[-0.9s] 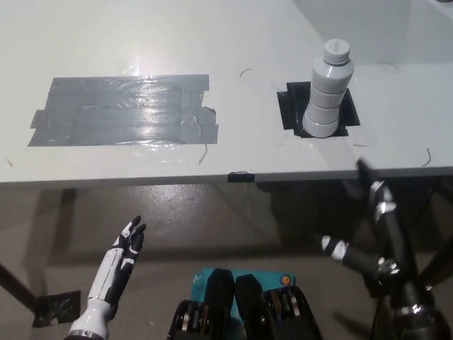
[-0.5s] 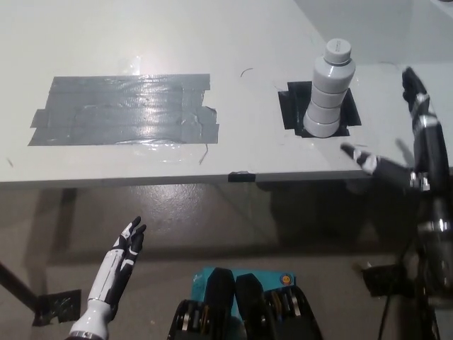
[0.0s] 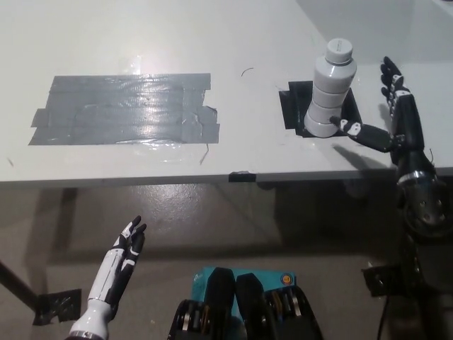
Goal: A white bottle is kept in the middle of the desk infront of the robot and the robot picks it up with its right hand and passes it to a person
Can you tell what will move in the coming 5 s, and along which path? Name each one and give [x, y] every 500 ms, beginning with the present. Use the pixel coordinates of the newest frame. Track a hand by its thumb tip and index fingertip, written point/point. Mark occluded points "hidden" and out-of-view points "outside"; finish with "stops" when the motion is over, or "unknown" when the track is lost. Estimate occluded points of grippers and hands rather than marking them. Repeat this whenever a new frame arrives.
white plastic bottle: [330, 89] [330, 89] [330, 89] [341, 79] [348, 76] [285, 54] [247, 66] [239, 86] hidden hidden hidden
left robot hand: [144, 226]/[139, 217] [145, 225]/[139, 217] [145, 225]/[139, 216] [145, 222]/[140, 214] [145, 220]/[140, 212] [145, 218]/[140, 210] [145, 216]/[140, 208] [146, 213]/[140, 205] [146, 223]/[140, 203] [149, 225]/[141, 203] [146, 228]/[141, 209]
right robot hand: [331, 120]/[386, 58] [306, 124]/[355, 74] [306, 121]/[345, 79] [319, 94]/[353, 72] [326, 80]/[360, 69] [263, 63]/[299, 42] [228, 79]/[262, 54] [223, 100]/[252, 71] [213, 111]/[245, 63] [221, 107]/[257, 42] [256, 163]/[306, 104]
human hand: outside outside outside outside outside outside [249, 23]/[226, 33] [241, 41]/[220, 51] outside outside outside

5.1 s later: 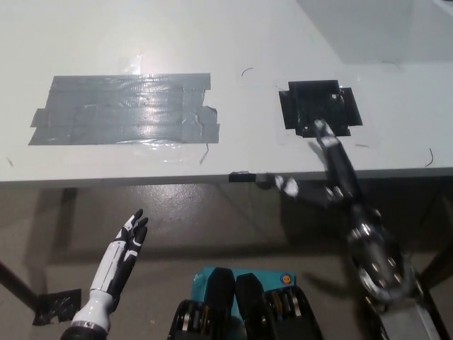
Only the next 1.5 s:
right robot hand: [264, 178]/[318, 121] [309, 242]/[338, 170] [306, 259]/[332, 200] [303, 264]/[330, 205]

